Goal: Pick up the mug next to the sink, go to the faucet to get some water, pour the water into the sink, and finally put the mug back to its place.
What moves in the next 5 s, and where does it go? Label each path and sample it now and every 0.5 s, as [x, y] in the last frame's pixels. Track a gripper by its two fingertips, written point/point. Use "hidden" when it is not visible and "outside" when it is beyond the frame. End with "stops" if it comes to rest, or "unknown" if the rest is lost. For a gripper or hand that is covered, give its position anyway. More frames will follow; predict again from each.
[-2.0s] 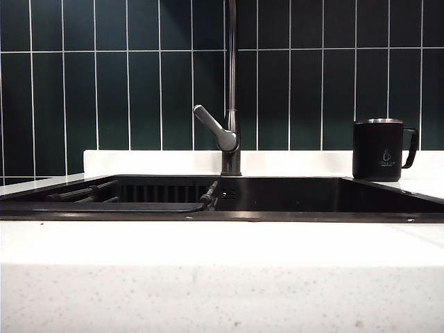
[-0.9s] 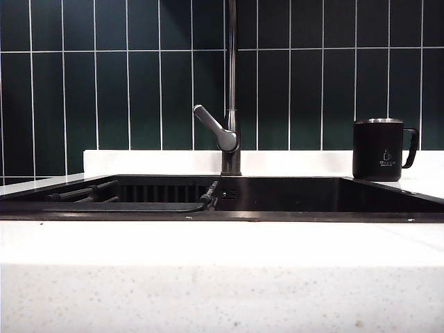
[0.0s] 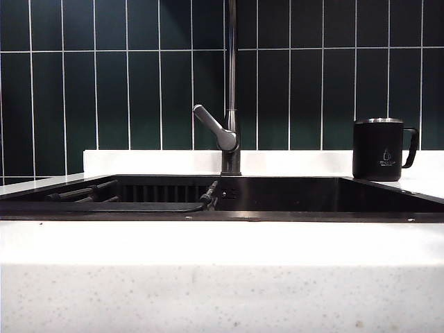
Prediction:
robot's left gripper: outside outside outside outside outside outside [91, 2]/outside [138, 33]/[148, 29] [150, 70]/[161, 67] [154, 75]/[166, 72] [158, 90]/[172, 87]
robot's right gripper: outside outside outside outside outside outside outside [430, 4]/outside [441, 50]/outside [441, 102]/outside [438, 125]/outside

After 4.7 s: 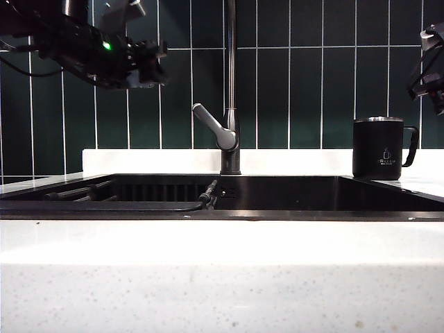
black mug with steel rim: [380, 149] [380, 149] [380, 149] [381, 149] [382, 148] [381, 148] [377, 148] [374, 139] [349, 119] [299, 96] [260, 77]
robot's left gripper: [154, 83]/[169, 80] [161, 91]/[175, 88] [164, 99]/[177, 96] [164, 98]/[177, 95] [164, 98]/[177, 96] [164, 98]/[177, 96] [164, 98]/[177, 96] [164, 101]/[177, 99] [164, 101]/[177, 99] [171, 96]/[183, 93] [179, 98]/[191, 95]
robot's right gripper: [441, 111]/outside [434, 133]/outside [423, 143]/outside [417, 151]/outside [417, 151]/[443, 146] [411, 147]/[432, 144] [411, 144]/[415, 143] [406, 133]/[410, 133] [393, 109]/[397, 109] [324, 90]/[328, 91] [286, 77]/[289, 78]

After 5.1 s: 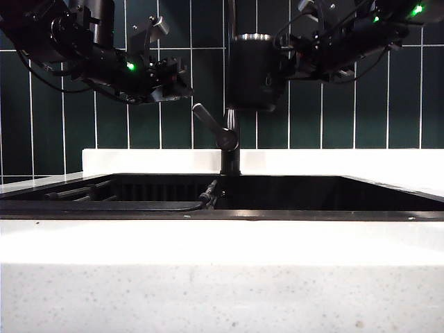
black mug with steel rim: [255, 73] [241, 56] [234, 39] [228, 28] [224, 17] [224, 11] [224, 12] [225, 14] [226, 18] [227, 23] [228, 29]
robot's left gripper: [181, 95]/[193, 91] [184, 102]/[196, 98] [188, 101]/[203, 96] [185, 115]/[200, 111] [190, 115]/[204, 111] [192, 114]/[206, 109] [198, 112]/[211, 107] [205, 110]/[215, 104] [207, 112]/[216, 105] [205, 113]/[216, 107] [201, 113]/[213, 108]
robot's right gripper: [282, 76]/[285, 77] [272, 64]/[275, 65] [260, 52]/[263, 54] [250, 31]/[252, 33] [251, 35]/[253, 37] [252, 23]/[254, 24] [252, 24]/[254, 26] [252, 25]/[254, 27] [253, 28]/[255, 30] [253, 33]/[255, 35] [253, 37]/[255, 39]

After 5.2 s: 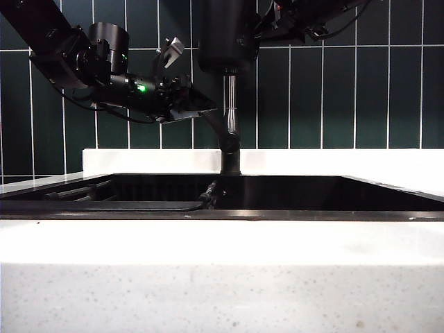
black mug with steel rim: [228, 31] [229, 34] [229, 37] [230, 39] [239, 57] [258, 87] [285, 107] [301, 111] [313, 109] [314, 96] [313, 93]
robot's left gripper: [205, 111]/[216, 105] [206, 110]/[216, 104] [205, 111]/[215, 105] [176, 103]/[190, 102] [172, 111]/[186, 109] [172, 112]/[186, 111] [170, 113]/[184, 112] [170, 117]/[184, 116] [170, 123]/[184, 122] stops
robot's right gripper: [253, 38]/[255, 39] [253, 40]/[256, 42] [254, 42]/[256, 43] [254, 44]/[256, 45] [259, 54]/[261, 55] [279, 76]/[282, 75] [298, 85]/[300, 84] [306, 85]/[308, 83] [309, 78]/[309, 77] [307, 64]/[307, 63] [297, 60]/[297, 58]

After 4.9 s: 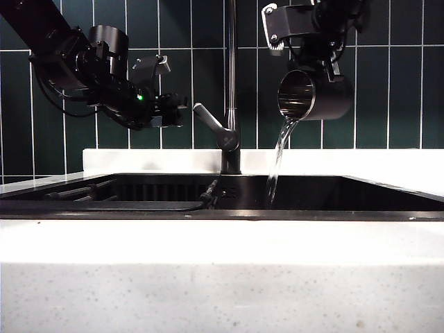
black mug with steel rim: [316, 94] [300, 86] [293, 82] [306, 72] [325, 67] [353, 79] [364, 106] [366, 130] [379, 142] [380, 149] [380, 149]
robot's left gripper: [170, 123]/[184, 122] [170, 123]/[185, 122] [170, 125]/[185, 123] [172, 125]/[186, 123] [176, 120]/[190, 118] [167, 96]/[182, 95] [173, 97]/[188, 97] [173, 95]/[188, 95] [173, 95]/[188, 95] [173, 96]/[188, 96] [169, 80]/[184, 80]
robot's right gripper: [301, 63]/[301, 61] [282, 54]/[281, 52] [275, 49]/[275, 47] [305, 37]/[305, 35] [347, 37]/[348, 36] [383, 59]/[385, 58] [399, 95]/[400, 95] [399, 127]/[401, 126] [413, 130]/[418, 129] [416, 139]/[427, 139] [426, 99]/[437, 99]

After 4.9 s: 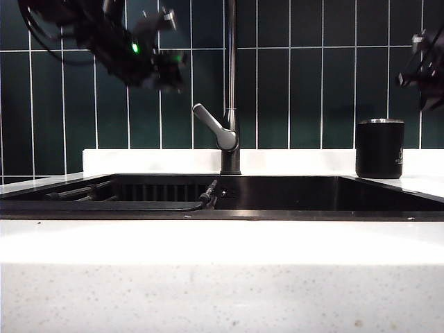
robot's left gripper: [171, 87]/[185, 87] [158, 51]/[173, 50] [144, 24]/[160, 21] [128, 9]/[145, 5] outside outside outside outside stops
robot's right gripper: [424, 109]/[435, 108] [415, 61]/[425, 61] [409, 8]/[419, 10] outside outside outside outside outside outside outside outside

